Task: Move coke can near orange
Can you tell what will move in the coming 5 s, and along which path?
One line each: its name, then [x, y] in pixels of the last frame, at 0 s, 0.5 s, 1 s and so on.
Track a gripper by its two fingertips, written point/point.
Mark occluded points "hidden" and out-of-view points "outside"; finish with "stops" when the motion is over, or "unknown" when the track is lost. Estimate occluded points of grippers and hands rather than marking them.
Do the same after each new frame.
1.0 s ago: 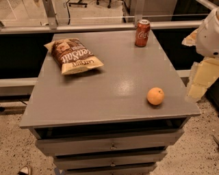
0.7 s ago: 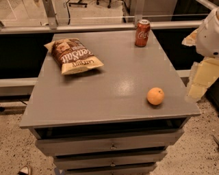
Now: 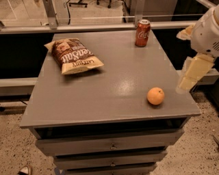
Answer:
red coke can: [143, 33] [143, 33] [143, 33] [143, 33] [143, 33] [143, 33] [143, 33] [141, 32] [140, 31] [140, 35] [141, 44]
robot gripper: [180, 91]/[178, 36] [168, 70]/[174, 19] [154, 54]/[168, 11] [146, 47]/[162, 14] [143, 45]/[158, 19] [138, 42]/[151, 23] [133, 40]/[144, 23] [134, 36]/[142, 25] [134, 33]/[140, 26] [135, 38]/[140, 30] [138, 48]/[143, 39]

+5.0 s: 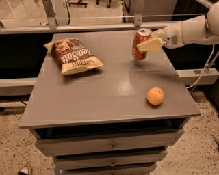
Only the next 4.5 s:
red coke can: [141, 44] [147, 51] [154, 57] [158, 63] [159, 66] [161, 70] [162, 73] stops
robot gripper: [138, 48]/[143, 39] [145, 54]/[149, 45] [151, 61]/[154, 50] [156, 66]/[159, 55] [157, 69]/[160, 58] [159, 73]/[163, 62] [162, 79]/[165, 63] [167, 84]/[171, 60] [178, 84]/[182, 55] [197, 81]/[197, 50]

